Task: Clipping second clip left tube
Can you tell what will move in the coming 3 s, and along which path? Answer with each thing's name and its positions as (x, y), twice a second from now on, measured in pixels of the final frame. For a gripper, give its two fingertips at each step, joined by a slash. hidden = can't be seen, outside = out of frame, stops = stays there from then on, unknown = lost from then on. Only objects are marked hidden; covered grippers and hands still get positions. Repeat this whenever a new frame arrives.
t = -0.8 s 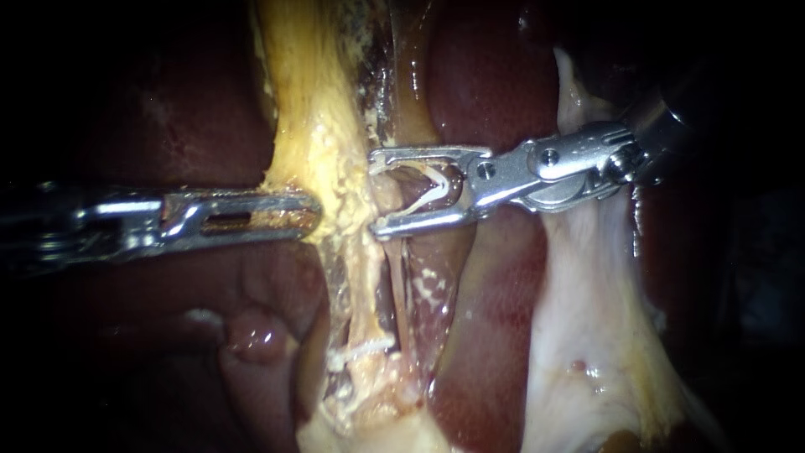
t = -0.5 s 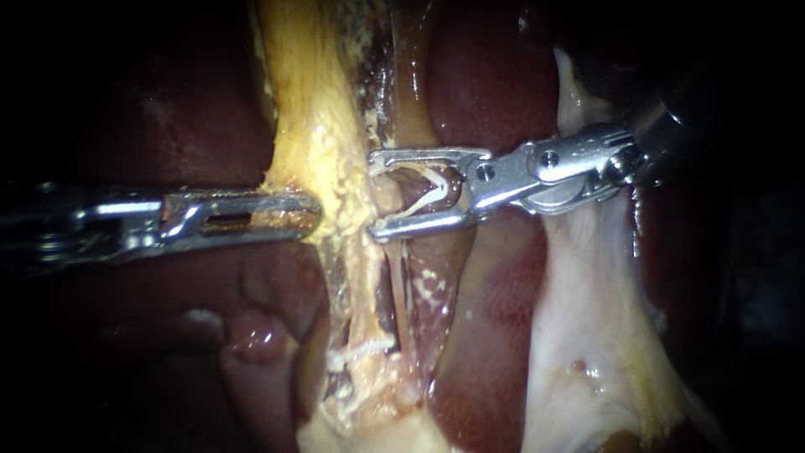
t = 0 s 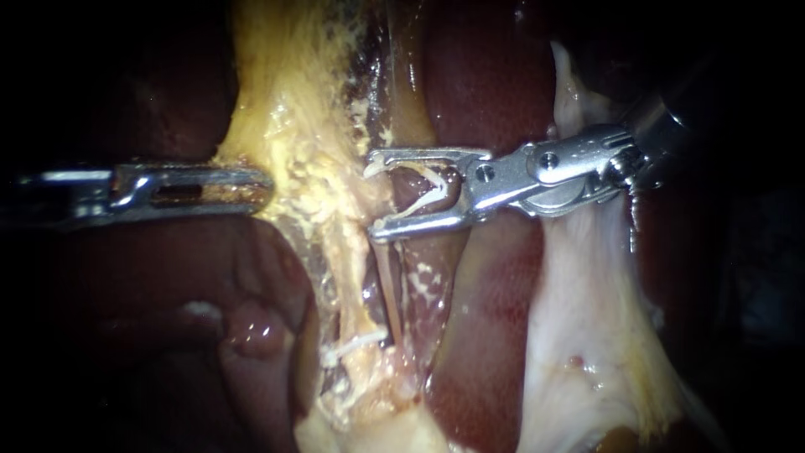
white surgical clip: (411, 190) (407, 230) (401, 286) (394, 299) (371, 316) (350, 331) (341, 336)
left gripper: (273, 193)/(268, 182) (259, 185)/(254, 175) (249, 184)/(244, 174) (253, 189)/(248, 179) stops
right gripper: (369, 157)/(372, 235) (364, 195)/(365, 281) (360, 258)/(361, 332) (358, 277)/(352, 342) (335, 295)/(333, 359) (312, 312)/(315, 374) (298, 320)/(308, 380)

